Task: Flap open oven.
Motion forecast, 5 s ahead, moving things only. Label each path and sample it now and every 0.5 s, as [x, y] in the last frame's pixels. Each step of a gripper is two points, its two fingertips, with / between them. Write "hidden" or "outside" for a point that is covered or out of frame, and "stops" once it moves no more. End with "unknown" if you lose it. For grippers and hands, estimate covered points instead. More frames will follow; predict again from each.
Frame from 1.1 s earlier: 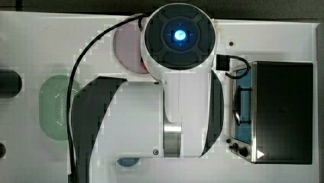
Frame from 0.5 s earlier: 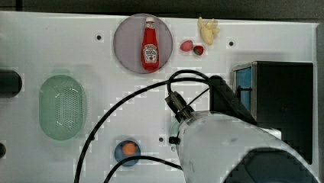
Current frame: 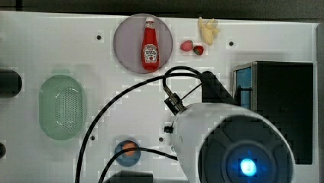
blue oven door with black handle: [242, 105] [242, 105] [242, 105] [242, 105] [242, 105] [242, 105] [242, 105] [238, 105] [228, 105] [217, 104] [215, 104]
gripper: [192, 128]/[181, 114] [191, 132]/[183, 123] [233, 128]/[223, 124] [259, 118]/[248, 116] [256, 115]/[247, 114] [252, 114]/[243, 113] [251, 113]/[243, 112] [243, 110]/[234, 110] [224, 108]/[217, 108] [202, 106]/[196, 107] [197, 109]/[191, 110]

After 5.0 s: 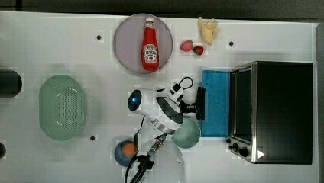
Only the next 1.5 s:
gripper: [197, 110]/[191, 110] [191, 99]/[185, 98] [177, 77]/[170, 71] [188, 93]/[181, 84]

